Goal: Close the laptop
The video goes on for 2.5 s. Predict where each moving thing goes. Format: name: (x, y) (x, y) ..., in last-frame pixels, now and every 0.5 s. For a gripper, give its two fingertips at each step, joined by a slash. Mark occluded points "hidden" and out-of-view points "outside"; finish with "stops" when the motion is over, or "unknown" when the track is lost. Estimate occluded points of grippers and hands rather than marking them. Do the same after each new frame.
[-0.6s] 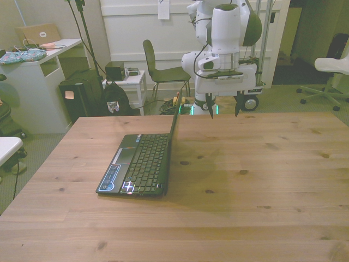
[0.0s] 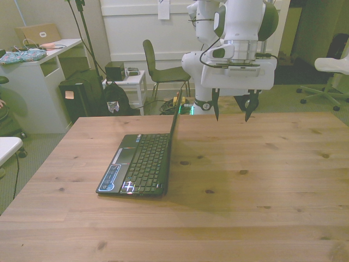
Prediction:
robot gripper: (218, 121)/(245, 122) (213, 123)/(234, 123) (207, 124)/(223, 125) (196, 122)/(204, 122) (169, 118)/(171, 118) (146, 118)/(148, 118)

